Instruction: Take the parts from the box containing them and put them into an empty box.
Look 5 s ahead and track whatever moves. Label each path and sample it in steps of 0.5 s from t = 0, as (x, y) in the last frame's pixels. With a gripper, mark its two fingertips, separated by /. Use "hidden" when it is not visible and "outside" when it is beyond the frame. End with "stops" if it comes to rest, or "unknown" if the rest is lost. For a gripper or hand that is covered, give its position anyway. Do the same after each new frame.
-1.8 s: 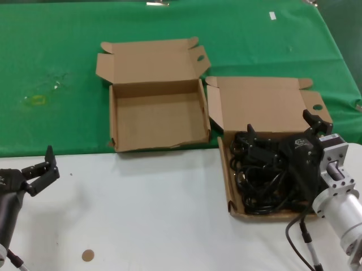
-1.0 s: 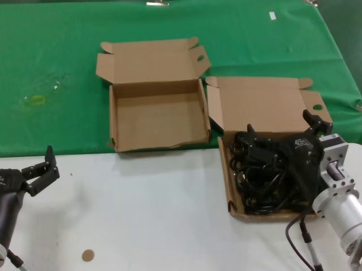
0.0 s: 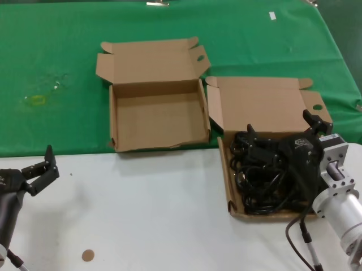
bundled black power cord: (277, 175) (277, 175) (277, 175) (277, 175) (277, 175) (277, 175) (277, 175) (277, 175) (277, 175) (278, 172) (284, 171)
robot's left gripper: outside/(51, 147) outside/(47, 145) (3, 144)/(38, 142) (13, 141)/(30, 140) (20, 140)/(24, 140) stops
robot's right gripper: (252, 128)/(305, 114) (251, 129)/(305, 114) (256, 121)/(310, 105) (269, 120)/(318, 90) (264, 152)/(290, 98) (289, 195)/(282, 135) (303, 200)/(288, 146) (296, 191)/(282, 146) (287, 182)/(279, 154) (285, 177)/(281, 164) (290, 174)/(287, 165)

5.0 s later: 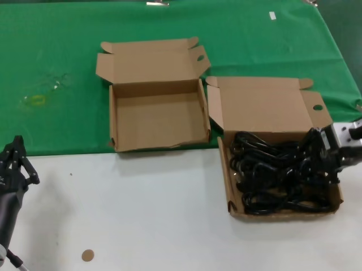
bundled black power cord: (284, 171) (260, 133) (214, 110) (170, 103) (156, 106) (155, 114) (154, 120) stops
robot's left gripper: (20, 140)/(24, 140) (20, 140)/(24, 140) (20, 140)/(24, 140) (20, 140)/(24, 140) (20, 140)/(24, 140) (20, 140)/(24, 140) (20, 140)/(24, 140) (16, 141)/(27, 140) (7, 143)/(35, 141) outside/(45, 144) outside/(50, 146)
robot's right gripper: (290, 174)/(287, 165) (268, 132)/(266, 124) (212, 114)/(210, 106) (162, 103)/(161, 95) (157, 103)/(156, 96) (159, 104)/(157, 92) (160, 107)/(156, 83) (151, 120)/(152, 77) (147, 126)/(162, 78) (162, 125)/(192, 85) (195, 125)/(237, 95)

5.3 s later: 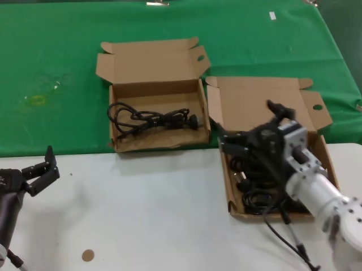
robot's right gripper: (221, 126)/(269, 104) (252, 129)/(306, 115) stops

